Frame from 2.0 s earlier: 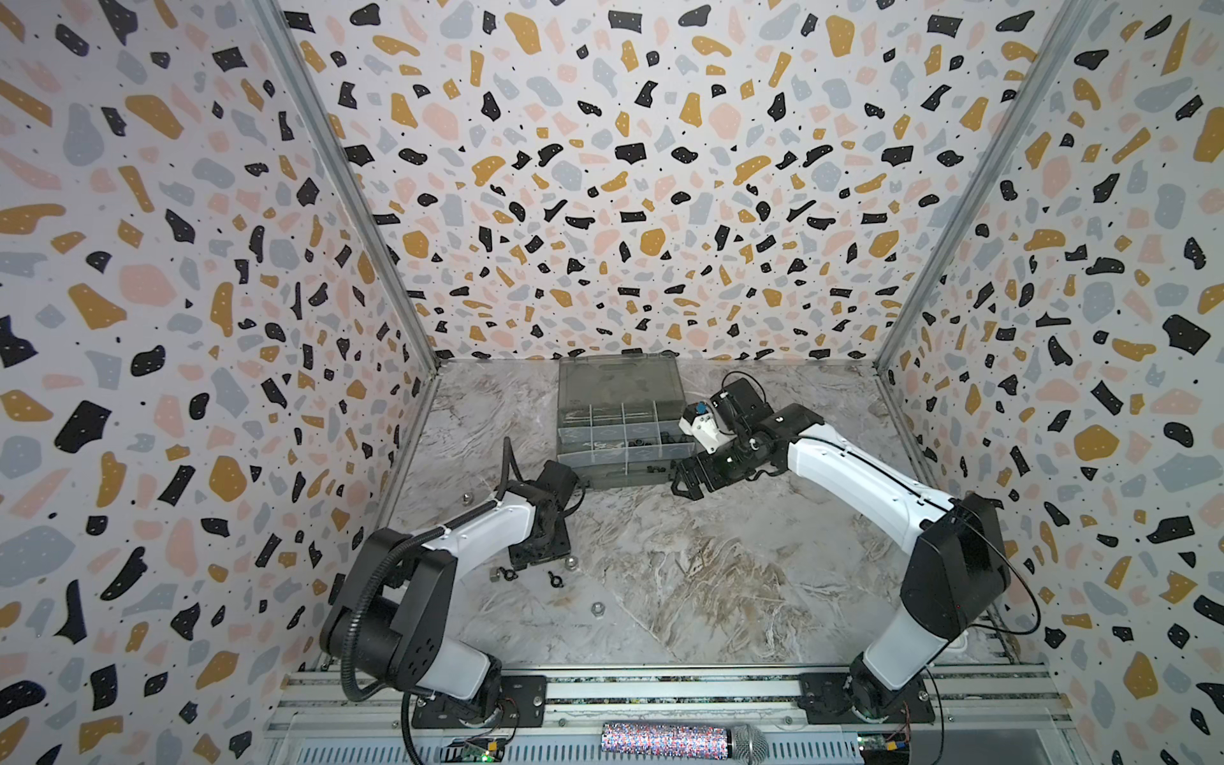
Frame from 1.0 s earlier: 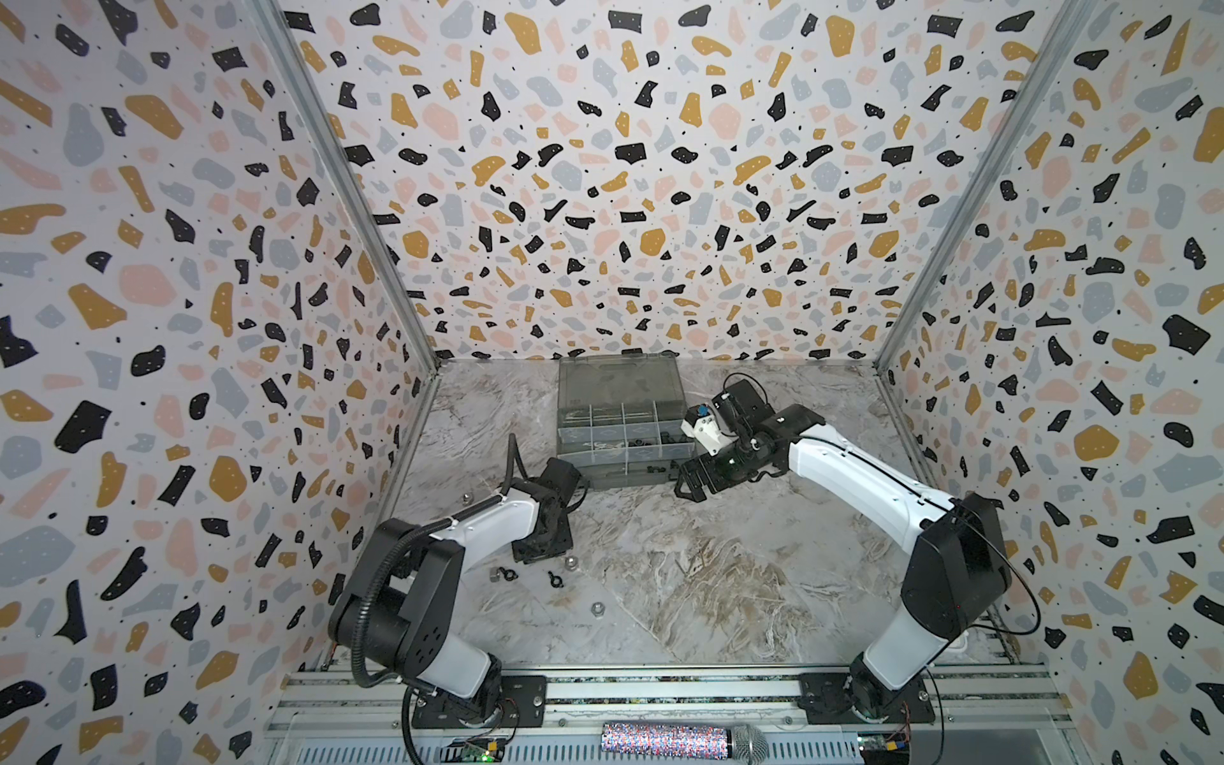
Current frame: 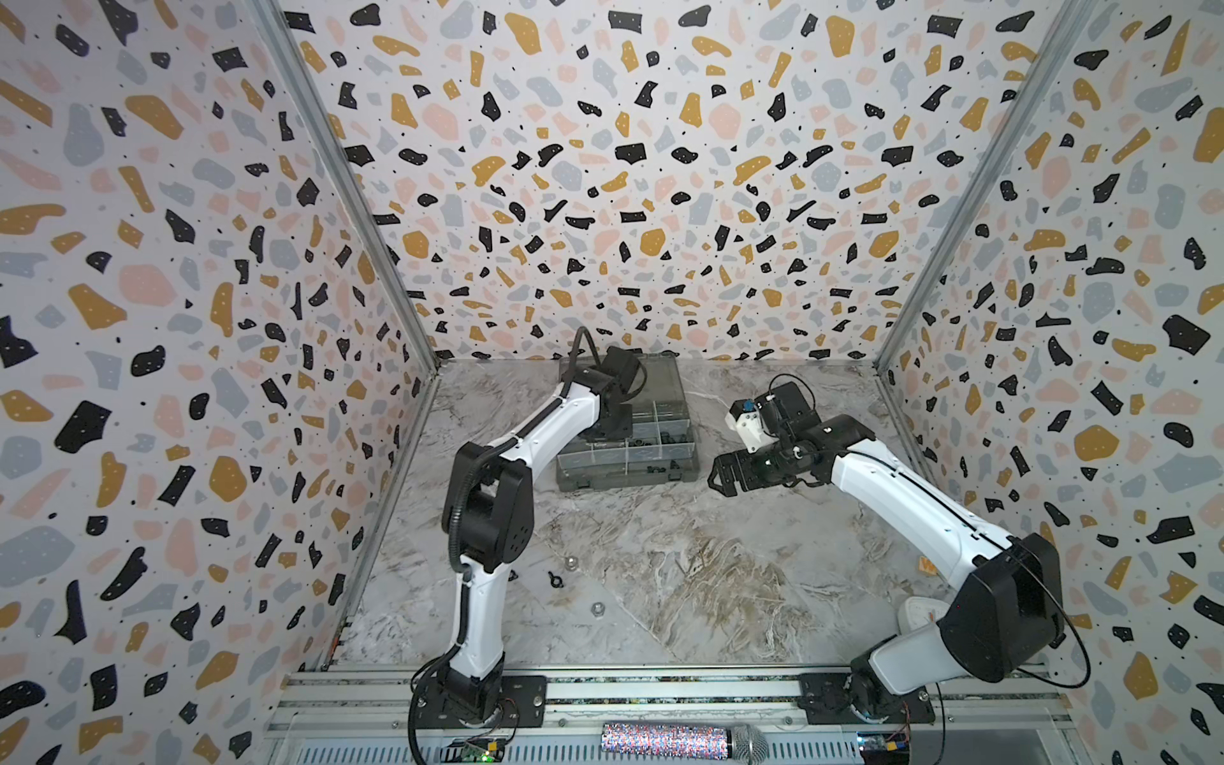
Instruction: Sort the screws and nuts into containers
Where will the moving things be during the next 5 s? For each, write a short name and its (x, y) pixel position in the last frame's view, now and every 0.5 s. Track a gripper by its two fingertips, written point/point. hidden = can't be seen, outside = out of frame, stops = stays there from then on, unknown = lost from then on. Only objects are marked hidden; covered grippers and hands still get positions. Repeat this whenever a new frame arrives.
robot's left gripper: (604, 435)/(617, 434) (662, 429)/(675, 429) (671, 432)/(691, 431) (650, 409)/(677, 408) (487, 489)/(516, 478) (451, 515)/(478, 499) (453, 523)/(476, 509) (453, 515)/(475, 501) (460, 510)/(472, 501) (463, 508)/(473, 502) (475, 509)/(484, 503)
robot's right gripper: (711, 482)/(751, 473) (727, 482)/(770, 474) (740, 487)/(785, 480) (731, 485)/(774, 478) (671, 476)/(708, 461) (638, 467)/(672, 449) (642, 459)/(676, 443) (639, 451)/(673, 436) (640, 449)/(674, 435) (643, 454)/(677, 440) (648, 463)/(683, 448)

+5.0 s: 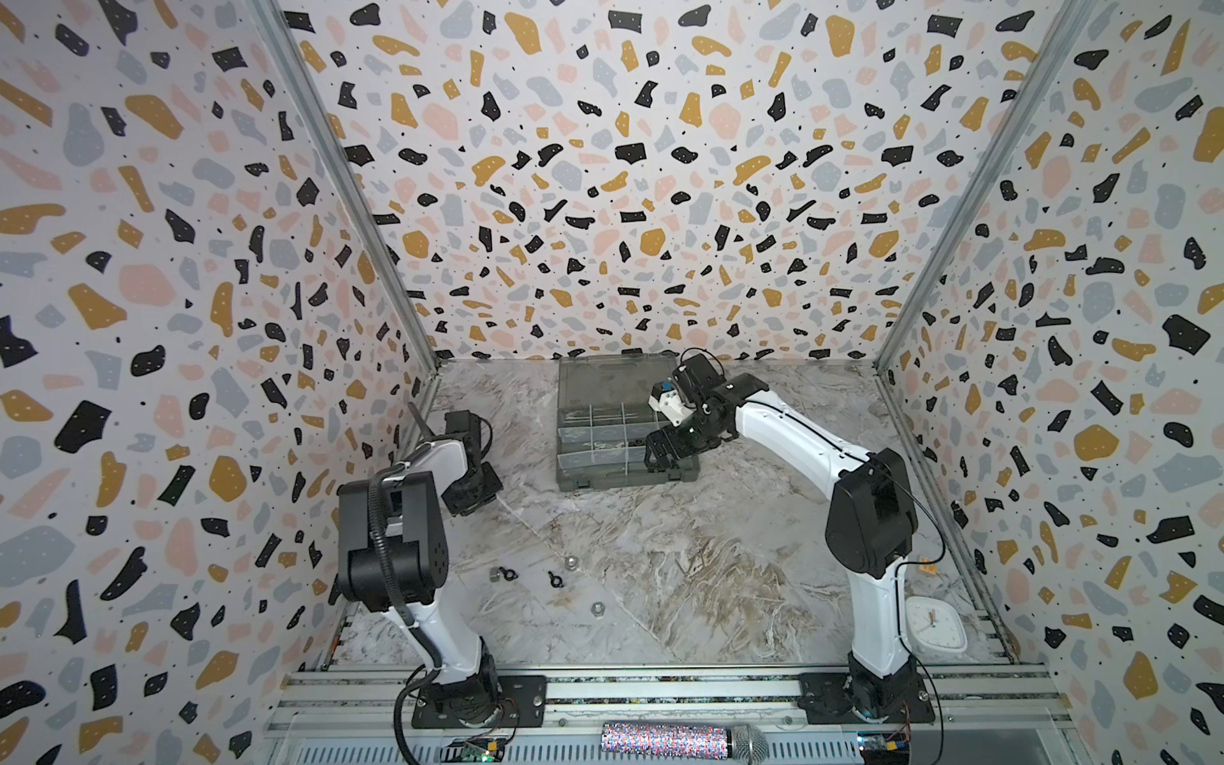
robot's left gripper: (475, 509)/(484, 503) (488, 488)/(498, 483) (522, 445)/(531, 442) (562, 434)/(571, 431) (575, 440)/(586, 437) (569, 436)/(588, 430) (544, 474)/(568, 470) (550, 540)/(575, 537) (560, 557)/(584, 555) stops
robot's right gripper: (648, 463)/(683, 448) (658, 469)/(694, 454) (672, 469)/(708, 455) (690, 470)/(727, 458) (705, 470)/(743, 460) (706, 469)/(743, 459) (692, 477)/(728, 465) (670, 510)/(707, 492) (681, 537)/(720, 519) (691, 537)/(733, 520) (693, 537)/(735, 519)

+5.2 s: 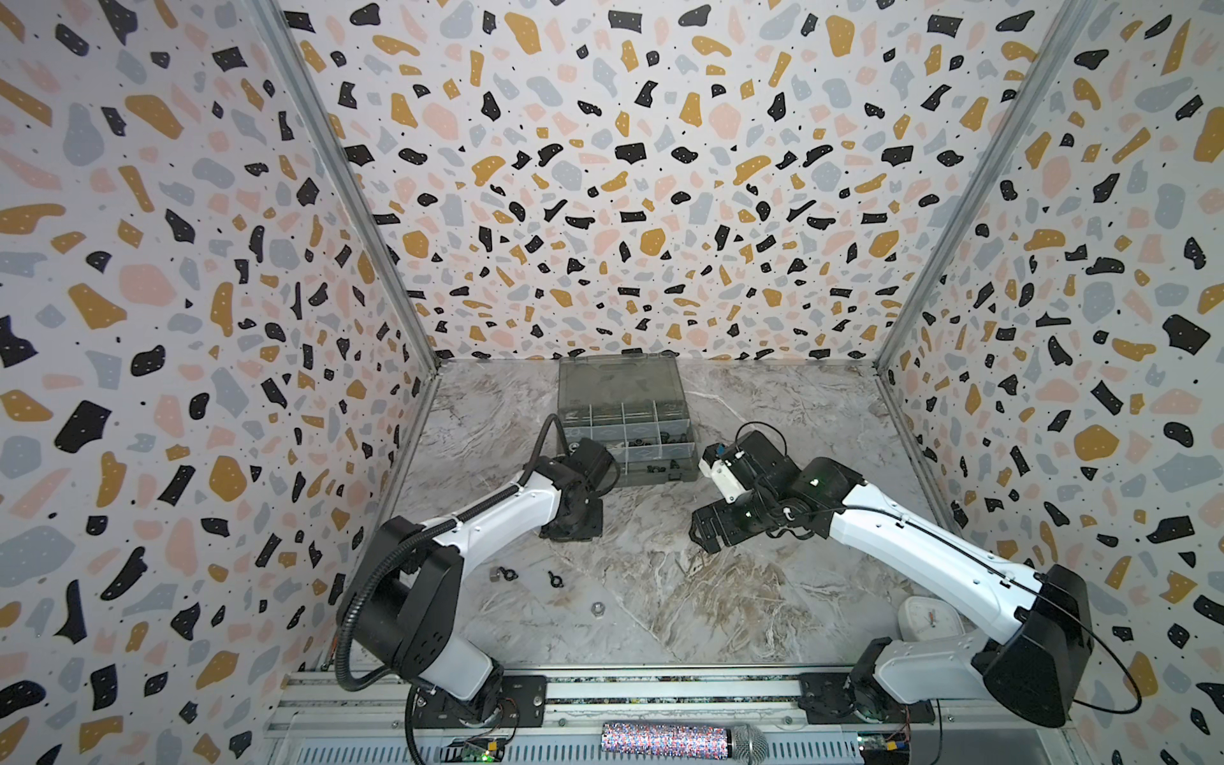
robot's left gripper: (575, 533)/(585, 533) (583, 448)/(591, 448) (572, 441)/(581, 440) (565, 438)/(592, 435) (570, 495)/(597, 495) (572, 565)/(599, 567) (594, 590)/(619, 594) (581, 604)/(604, 607) (589, 607)/(605, 609) (597, 598)/(607, 599) (610, 517)/(619, 519)
robot's right gripper: (694, 534)/(736, 516) (705, 506)/(747, 491) (714, 486)/(756, 474) (706, 473)/(747, 461) (693, 488)/(734, 476) (703, 512)/(747, 499) (727, 533)/(769, 518) (732, 528)/(774, 513) (730, 549)/(769, 534) (732, 553)/(770, 538) (728, 533)/(768, 518)

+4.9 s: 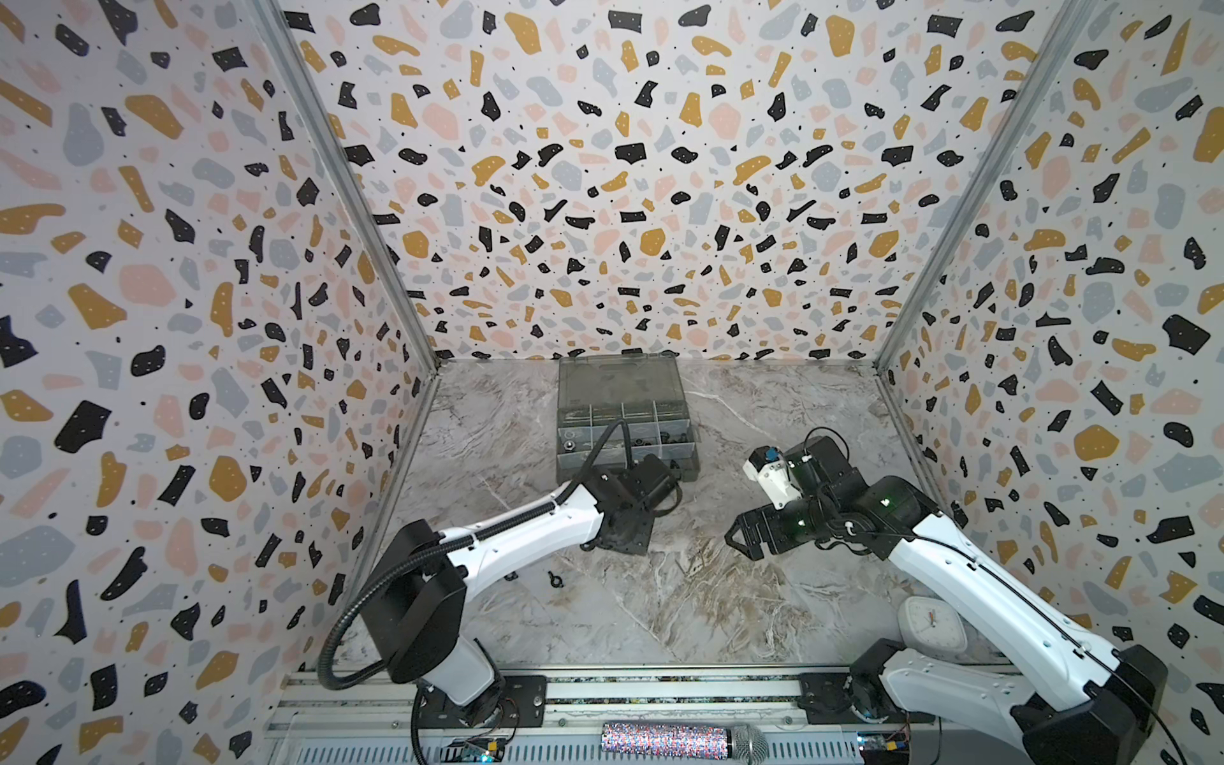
robot's left gripper: (618, 536)/(628, 538) (590, 457)/(599, 457) (577, 435)/(586, 434) (565, 441)/(586, 441) (497, 513)/(521, 507) (478, 573)/(499, 565) (481, 580)/(501, 570) (483, 582)/(500, 570) stops
robot's right gripper: (729, 538)/(768, 523) (719, 507)/(759, 494) (713, 476)/(754, 466) (704, 467)/(742, 455) (681, 483)/(717, 467) (675, 508)/(708, 489) (679, 507)/(713, 487) stops

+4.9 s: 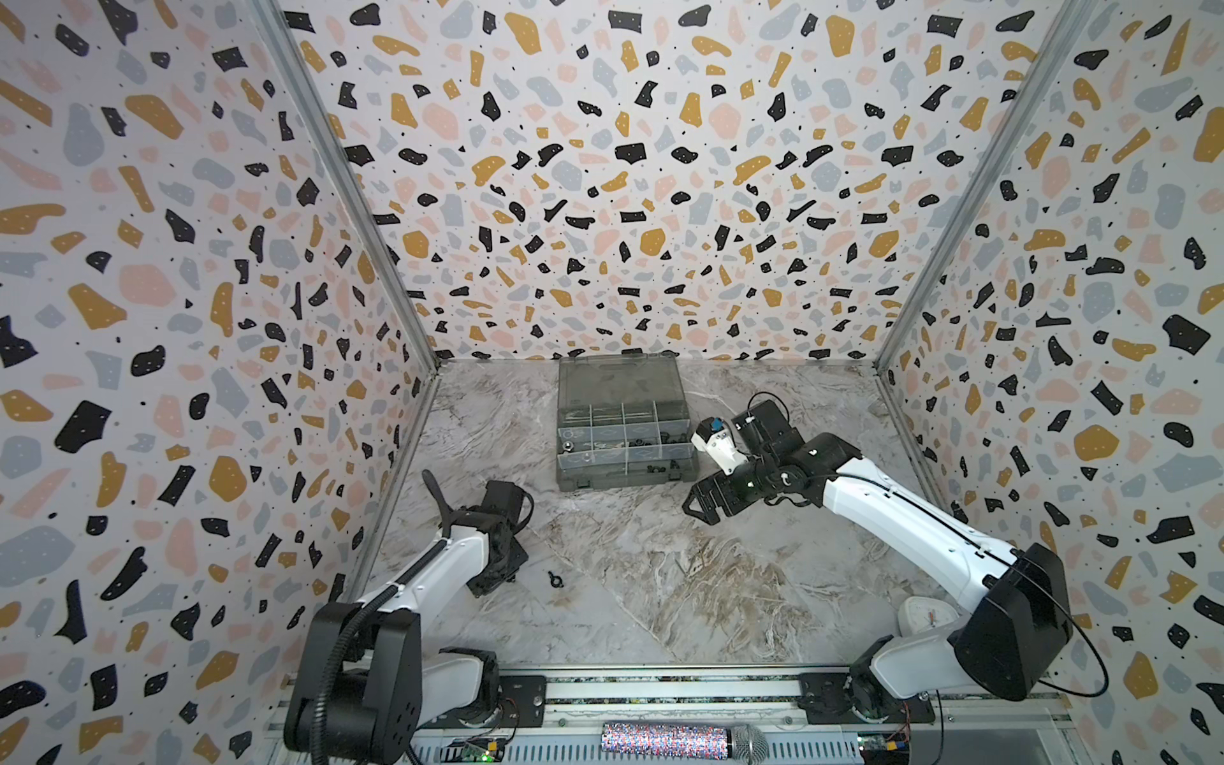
robot's left gripper: (491, 579)/(499, 573) (492, 577)/(496, 574) (499, 505)/(503, 503) (557, 450)/(561, 448) (577, 445)/(581, 443) (575, 440)/(587, 436) (526, 492)/(541, 486) (499, 576)/(515, 566) stops
robot's right gripper: (687, 508)/(721, 488) (687, 507)/(721, 487) (694, 500)/(730, 482) (705, 489)/(743, 473) (714, 490)/(756, 477) (722, 489)/(764, 476) (712, 492)/(752, 477) (693, 509)/(728, 489) stops

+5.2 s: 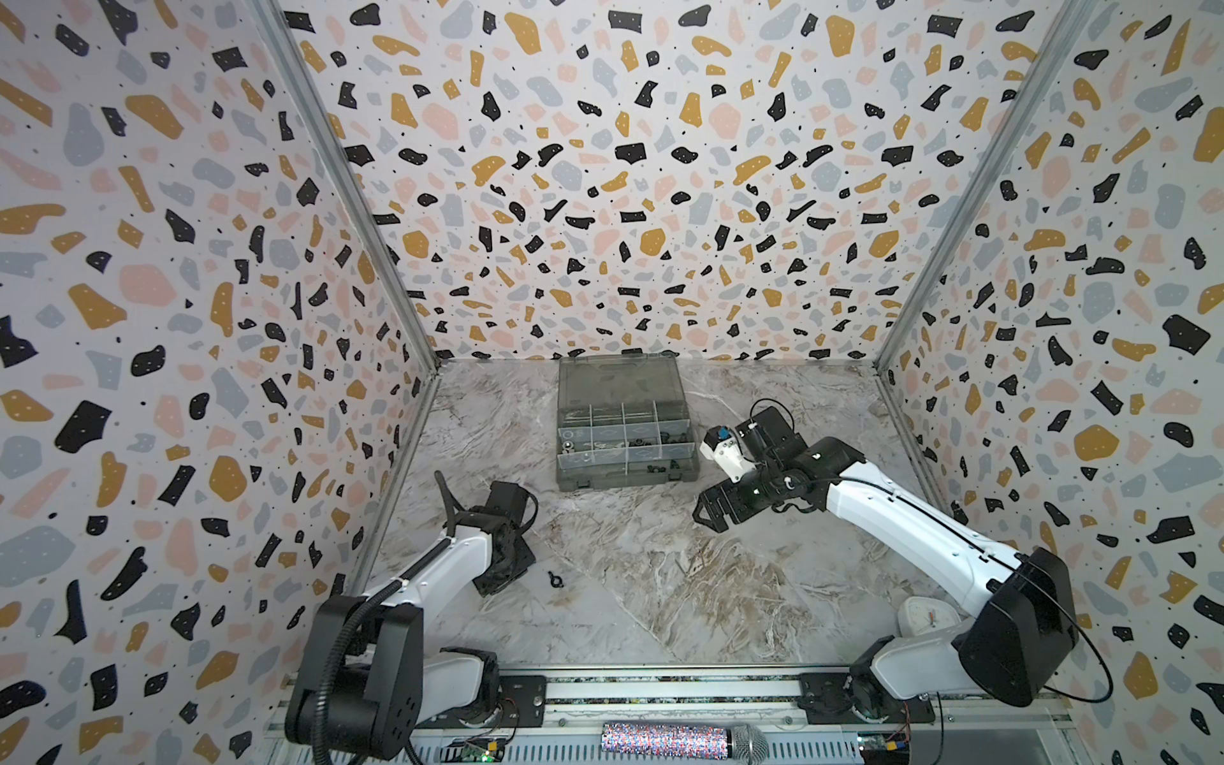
robot's left gripper: (503, 579)/(511, 573) (505, 554)/(512, 550) (509, 523)/(515, 519) (541, 493)/(547, 490) (613, 454)/(618, 452) (648, 460)/(654, 459) (644, 455)/(662, 452) (561, 517)/(583, 510) (533, 587)/(555, 575) (542, 586)/(563, 575) (546, 585)/(566, 576)
robot's right gripper: (697, 516)/(733, 496) (696, 512)/(732, 493) (701, 505)/(738, 487) (705, 499)/(744, 483) (723, 503)/(764, 489) (732, 501)/(774, 491) (737, 503)/(780, 493) (700, 527)/(738, 508) (677, 544)/(713, 519) (687, 541)/(725, 517) (693, 543)/(732, 520)

